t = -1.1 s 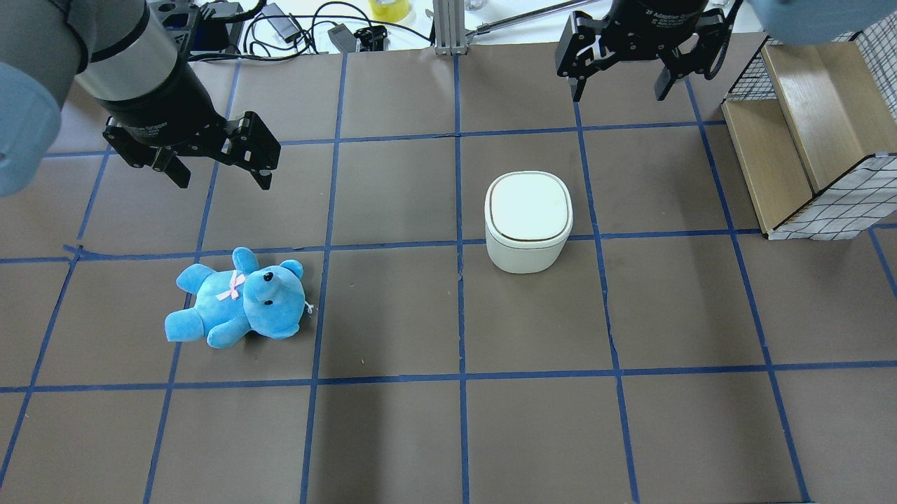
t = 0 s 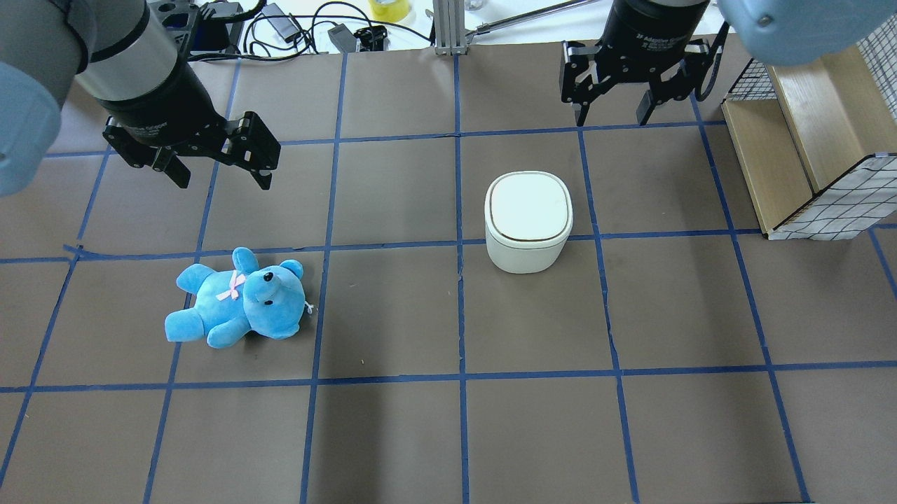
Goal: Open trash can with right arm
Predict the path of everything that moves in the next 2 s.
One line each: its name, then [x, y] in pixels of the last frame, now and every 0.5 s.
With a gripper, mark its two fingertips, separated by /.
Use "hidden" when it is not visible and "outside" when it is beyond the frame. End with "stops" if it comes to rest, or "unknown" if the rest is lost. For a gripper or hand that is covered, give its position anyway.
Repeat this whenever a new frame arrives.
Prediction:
white trash can lid: [528, 206] [528, 206] [528, 206] [526, 204] [513, 190]
robot's right gripper: [580, 120]/[639, 120] [565, 160]/[568, 160] [551, 197]/[551, 197] [550, 207]/[550, 207] [547, 166]/[587, 167]

